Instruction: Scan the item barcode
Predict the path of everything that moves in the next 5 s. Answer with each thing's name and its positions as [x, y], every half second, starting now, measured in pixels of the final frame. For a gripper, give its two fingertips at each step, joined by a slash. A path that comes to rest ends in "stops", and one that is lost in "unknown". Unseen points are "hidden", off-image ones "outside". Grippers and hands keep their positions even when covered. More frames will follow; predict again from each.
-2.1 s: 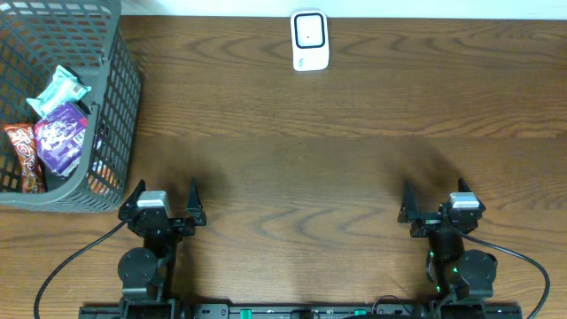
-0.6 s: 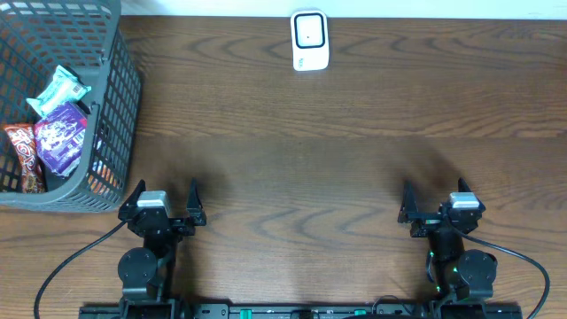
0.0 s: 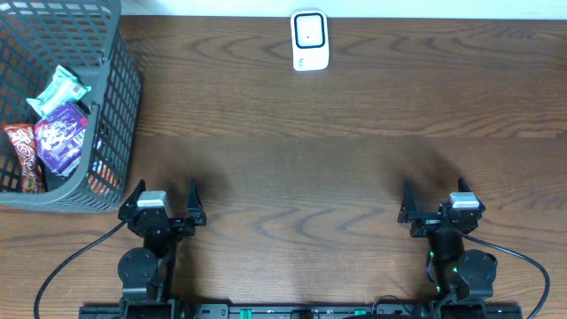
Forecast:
robot's left gripper: [147, 182]/[193, 181] [147, 182]/[193, 181] [176, 181]/[213, 184] [160, 161]/[205, 171] [107, 58]/[160, 48] outside/[19, 28] outside/[16, 85] [8, 115]/[55, 95] [38, 126]/[80, 110] [58, 128]/[97, 114] [71, 137]/[80, 135]

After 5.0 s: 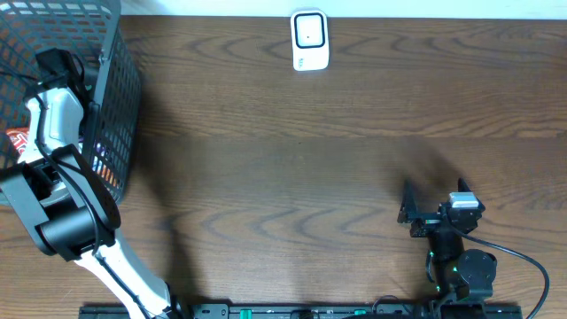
purple packet: [69, 144] [73, 144] [82, 132] [85, 129] [85, 130] [85, 130] [86, 131] [86, 132] [87, 133] [86, 136] [72, 131]
robot's left gripper: [69, 137]/[82, 133] [65, 129]/[68, 128] outside/[24, 42] [41, 96]/[83, 73] [70, 124]/[109, 107] [80, 128]/[105, 118] [73, 120]/[100, 106] [33, 84]/[68, 62] [56, 118]/[85, 94] [75, 136]/[101, 118] [78, 141]/[81, 140]

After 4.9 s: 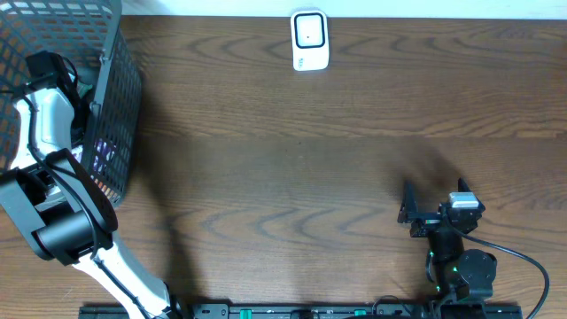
purple packet: [80, 144] [40, 77] [101, 77] [289, 145] [343, 167] stops
robot's left gripper: [79, 141]/[82, 139] [29, 71]/[31, 70] outside [230, 79]/[232, 78] [228, 90]/[262, 87] [220, 95]/[265, 92] [216, 108]/[263, 105] [214, 119]/[260, 116] [214, 119]/[260, 116] [213, 102]/[261, 99] [84, 44]/[135, 17]

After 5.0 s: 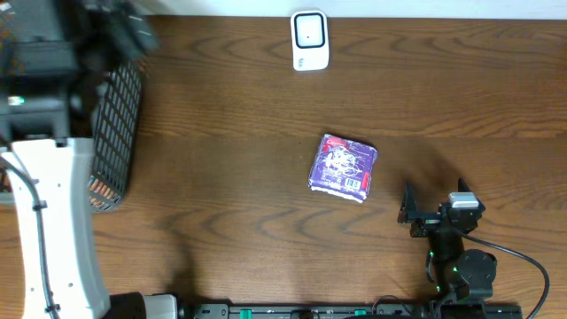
small orange box: [98, 191] [98, 191] [98, 191] [98, 191] [98, 191] [98, 191] hidden [56, 79] [218, 84] [278, 130] [296, 148]
robot's left gripper: [84, 44]/[135, 17] outside/[1, 70] [32, 157]/[63, 120] [56, 178]/[85, 143] [86, 185]/[113, 151] [94, 191]/[109, 173] [87, 168]/[89, 165] [7, 48]/[9, 43] [230, 64]/[235, 63] [288, 128]/[296, 129] [277, 135]/[313, 137]

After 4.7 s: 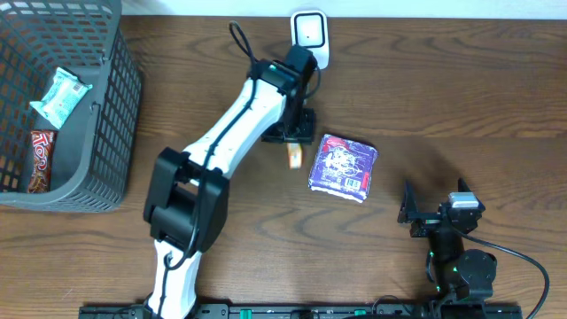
mint green packet: [61, 97] [61, 97] [61, 97] [61, 97] [61, 99] [61, 104] [61, 110] [62, 116] stops
small orange box: [295, 151] [296, 146] [297, 141] stops
red candy bar: [40, 167] [40, 167] [40, 167] [40, 167] [40, 169] [39, 175] [38, 181] [37, 188] stops
grey plastic basket: [64, 105] [64, 105] [64, 105] [64, 105] [64, 106] [64, 110] [65, 115] [66, 121] stops
robot's left gripper: [281, 140]/[310, 142] [250, 79]/[289, 75] outside/[16, 14] [37, 132]/[52, 112] [24, 181]/[25, 179] [10, 200]/[10, 199] [21, 221]/[22, 219] [13, 222]/[13, 220] [57, 209]/[58, 207] [71, 210]/[72, 208] [57, 191]/[59, 186]

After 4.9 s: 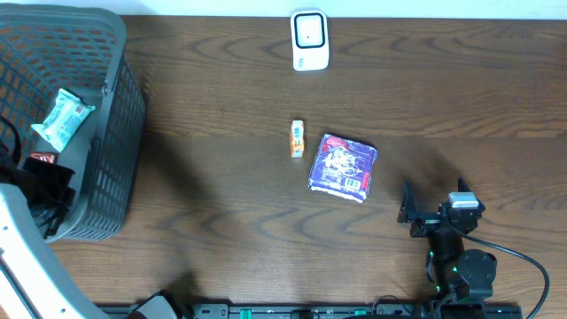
mint green packet: [63, 120] [63, 120] [63, 120] [63, 120] [63, 121] [59, 93] [54, 57] [50, 21] [123, 52] [217, 100] [310, 147]
robot's left gripper: [67, 207]/[68, 205] outside outside/[30, 71] [40, 97]/[85, 97] [41, 99]/[85, 106] [59, 121]/[78, 122] [63, 121]/[67, 121] outside [254, 31]/[258, 30] [327, 121]/[330, 121] [309, 131]/[327, 131]

